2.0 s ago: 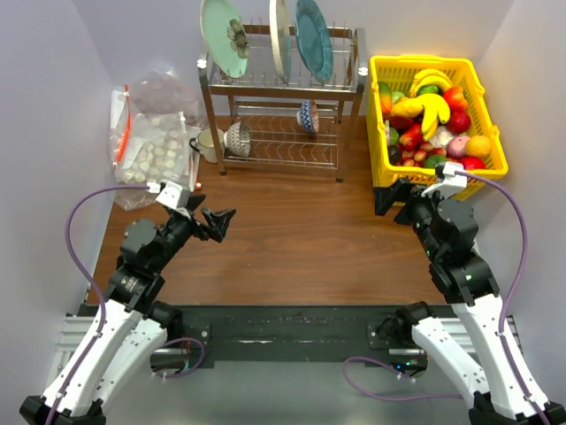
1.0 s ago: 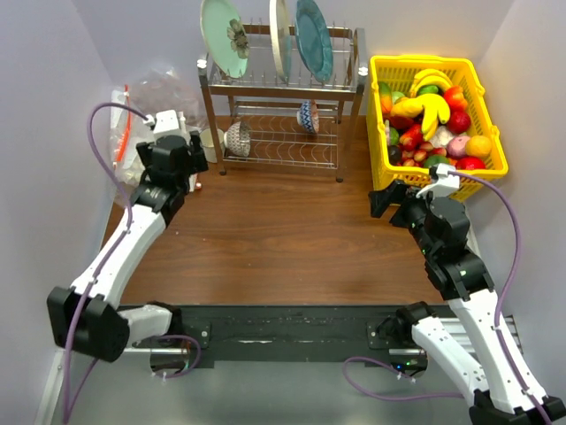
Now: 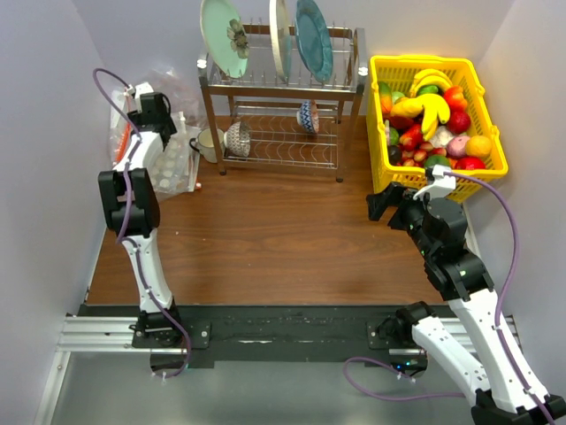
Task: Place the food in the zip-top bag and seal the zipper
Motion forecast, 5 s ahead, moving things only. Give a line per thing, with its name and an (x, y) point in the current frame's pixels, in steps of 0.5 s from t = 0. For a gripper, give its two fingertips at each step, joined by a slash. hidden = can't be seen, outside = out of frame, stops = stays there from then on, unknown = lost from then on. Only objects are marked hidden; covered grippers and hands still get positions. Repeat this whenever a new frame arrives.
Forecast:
clear zip-top bag with orange zipper: (149, 135) (144, 134) (141, 132) (184, 182) (266, 232) (269, 230) (270, 230) (271, 230) (276, 226) (259, 233) (271, 240)
robot's left gripper: (145, 135)/(163, 128) (149, 135)/(149, 135) (129, 114)/(129, 114) (186, 150)/(186, 150) (269, 184)/(294, 183) (241, 184)/(267, 184) (197, 199)/(221, 191) (173, 200)/(200, 188) (169, 199)/(197, 188) (186, 198)/(213, 195) (205, 190)/(228, 201)
robot's right gripper: (368, 196)/(399, 200) (368, 197)/(399, 202) (366, 197)/(397, 202) (364, 199)/(394, 203) (358, 204)/(387, 208) (323, 228)/(343, 225) (273, 253)/(285, 244) (249, 265)/(260, 254) (254, 257)/(257, 253) (254, 245)/(254, 245) (280, 246)/(280, 246)

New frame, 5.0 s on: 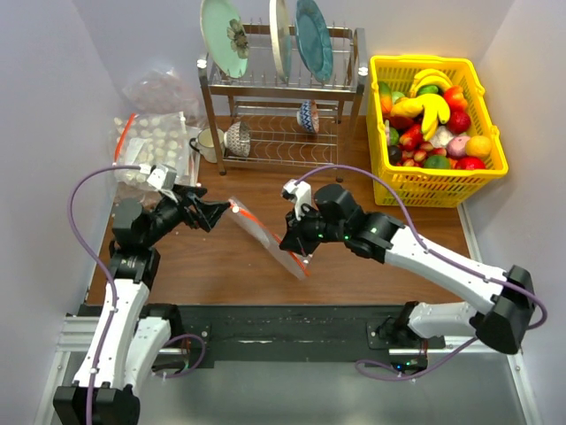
clear zip-top bag with orange zipper: (272, 240) (283, 240) (287, 247) (287, 259) (287, 266) (287, 264) (291, 257) (296, 249) (304, 242) stops
robot's left gripper: (206, 189)/(228, 202) (220, 183)/(235, 213) (237, 194)/(246, 234) (236, 181)/(247, 217) (243, 186)/(250, 216) (249, 208)/(249, 208) (252, 213)/(252, 213) (257, 199)/(257, 199) stops
robot's right gripper: (281, 246)/(281, 246) (296, 243)/(296, 243) (302, 248)/(302, 248) (301, 261)/(301, 261) (301, 265)/(301, 265) (298, 265)/(298, 265) (299, 246)/(311, 232) (273, 210)/(282, 196) (265, 203)/(272, 187) (259, 197)/(261, 194) (263, 196)/(263, 196)

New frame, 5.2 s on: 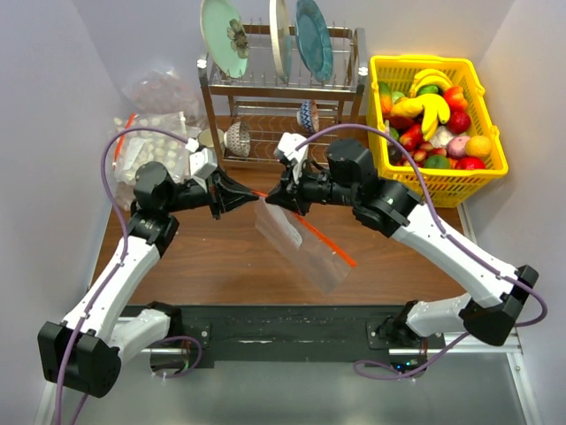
clear zip-top bag with orange zipper: (304, 242) (292, 224) (284, 218) (278, 226) (279, 234) (278, 235) (278, 235) (275, 235) (272, 234) (275, 218) (279, 201)
robot's left gripper: (258, 194)/(258, 194) (242, 177)/(242, 177) (237, 173)/(237, 173) (235, 177)/(235, 177) (245, 187)/(245, 187) (246, 189)/(246, 189) (247, 189)/(247, 189) (247, 189)/(247, 189) (247, 189)/(247, 189) (246, 188)/(246, 188) (225, 163)/(247, 184)
robot's right gripper: (267, 197)/(267, 196) (296, 213)/(296, 212) (319, 228)/(320, 227) (314, 247)/(324, 232) (294, 232)/(300, 223) (288, 220)/(296, 210) (289, 219)/(296, 209) (285, 222)/(291, 214) (284, 228)/(288, 222) (279, 232)/(279, 232) (285, 199)/(285, 199)

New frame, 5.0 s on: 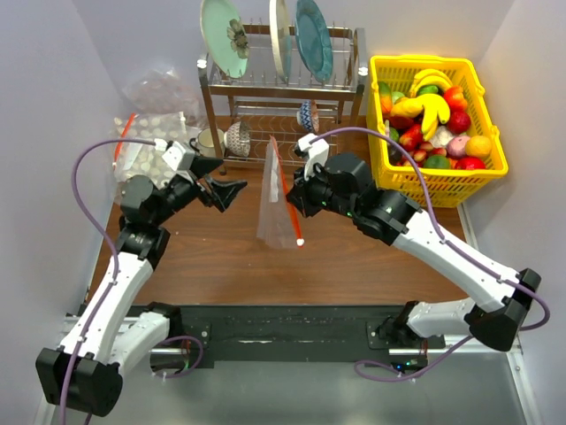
clear zip-top bag with orange zipper: (279, 199) (280, 201) (277, 203) (274, 205) (277, 203) (283, 200) (291, 198) (292, 197) (289, 197) (287, 196) (289, 193)
robot's left gripper: (223, 160)/(246, 180) (257, 176)/(271, 184) (270, 185)/(280, 189) (272, 185)/(279, 188) (273, 187)/(273, 187) (260, 186)/(260, 186) (262, 180)/(270, 183) (271, 185)/(286, 191) (272, 183)/(287, 188) (270, 178)/(286, 183) (274, 181)/(286, 185)
robot's right gripper: (286, 196)/(286, 196) (283, 197)/(283, 197) (279, 197)/(279, 197) (277, 198)/(277, 198) (281, 197)/(281, 197) (304, 197)/(304, 197) (297, 193)/(297, 193) (290, 193)/(290, 193) stops

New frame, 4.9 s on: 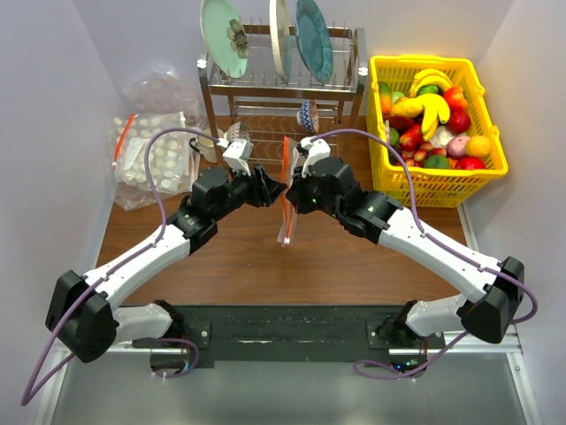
clear zip-top bag with orange zipper: (289, 192) (284, 192) (272, 189) (265, 200) (263, 208) (264, 203) (267, 197) stops
yellow banana bunch: (433, 113) (433, 113) (433, 113) (433, 113) (433, 113) (433, 113) hidden hidden hidden hidden (440, 98)
robot's left gripper: (274, 181)/(286, 184) (280, 184)/(280, 184) (244, 165)/(244, 165) (253, 186)/(253, 186) (274, 192)/(274, 192) (275, 190)/(275, 190) (273, 184)/(273, 184) (276, 188)/(276, 188) stops
robot's right gripper: (287, 194)/(287, 194) (291, 194)/(291, 194) (305, 193)/(305, 193) (295, 204)/(299, 204) (295, 196)/(306, 193) (387, 129)/(400, 133) (403, 123)/(417, 133) (410, 112)/(430, 125) (418, 112)/(440, 122) (427, 128)/(445, 135) (437, 129)/(446, 132)

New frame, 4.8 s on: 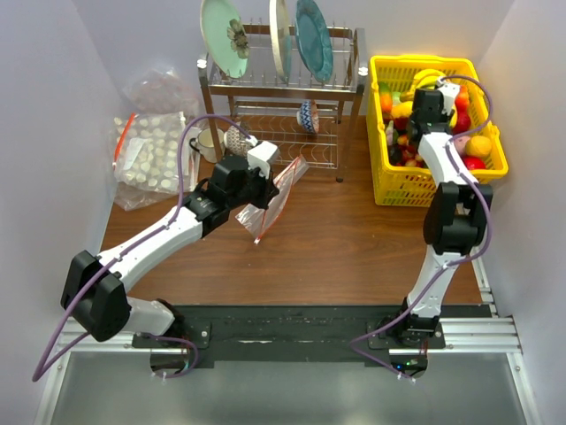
clear zip-top bag with orange zipper: (272, 199) (270, 202) (270, 202) (271, 201) (269, 200) (271, 195) (270, 196) (268, 199) (267, 200) (265, 202) (260, 199)
yellow banana bunch: (437, 106) (446, 79) (400, 103) (385, 145) (350, 174) (336, 180) (322, 177) (314, 176) (310, 173) (305, 172) (292, 193)
robot's left gripper: (277, 190)/(277, 190) (278, 192)/(278, 192) (277, 193)/(277, 193) (280, 191)/(280, 191) (282, 186)/(282, 186) (283, 183)/(283, 183) (278, 185)/(278, 185) (264, 188)/(264, 188) (265, 191)/(265, 191) (268, 185)/(268, 185) (265, 182)/(265, 182)
robot's right gripper: (433, 132)/(441, 135) (443, 115)/(452, 119) (395, 136)/(404, 138) (389, 176)/(398, 177) (359, 207)/(367, 206) (349, 207)/(356, 205) (344, 205)/(352, 201) (333, 198)/(341, 193) (326, 195)/(333, 189) (328, 194)/(334, 189) (316, 211)/(321, 205)

